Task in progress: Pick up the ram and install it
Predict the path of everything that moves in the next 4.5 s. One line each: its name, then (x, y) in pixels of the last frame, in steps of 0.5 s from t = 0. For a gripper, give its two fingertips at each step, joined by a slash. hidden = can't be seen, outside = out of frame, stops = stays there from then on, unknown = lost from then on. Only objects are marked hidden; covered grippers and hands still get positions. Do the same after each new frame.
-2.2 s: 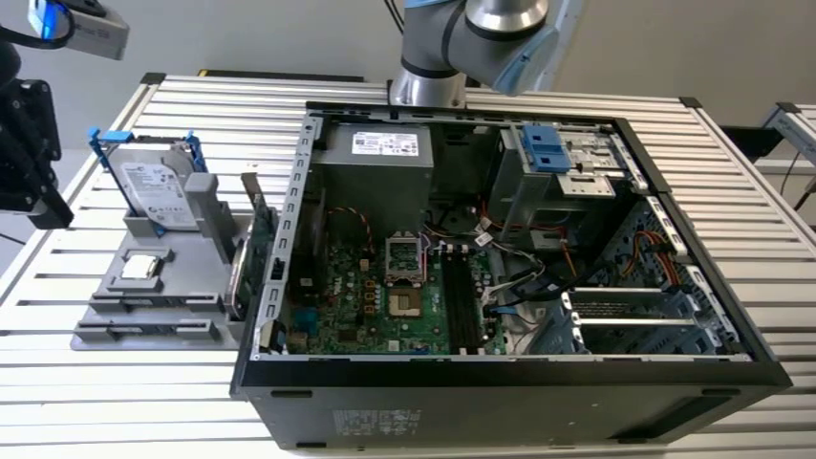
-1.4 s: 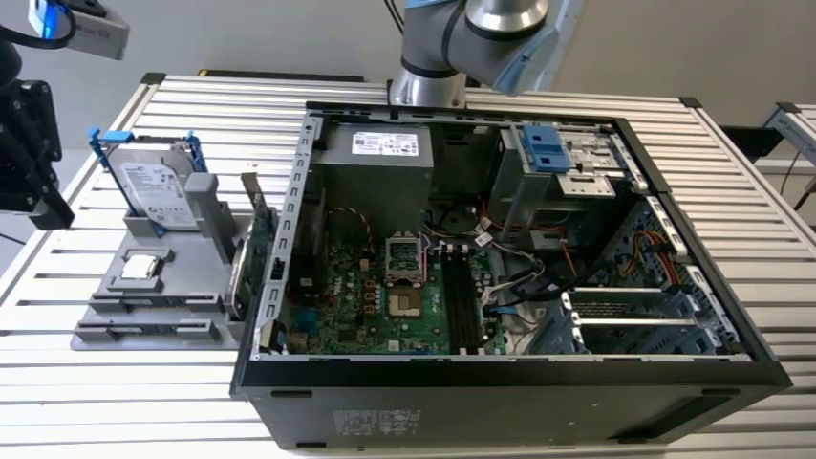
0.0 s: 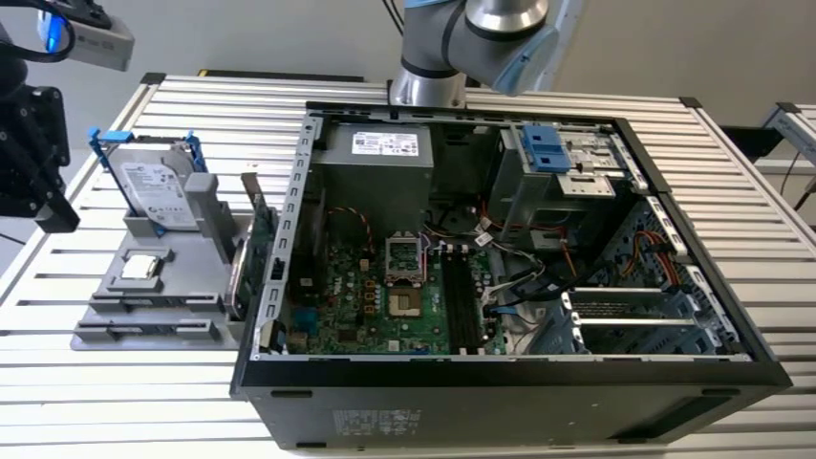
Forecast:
gripper: (63, 225)/(63, 225) (63, 225)/(63, 225) (75, 178)/(31, 259) (75, 178)/(30, 259) (75, 178)/(30, 259) (77, 180)/(33, 261) (83, 183)/(41, 263) (85, 186)/(44, 266) stops

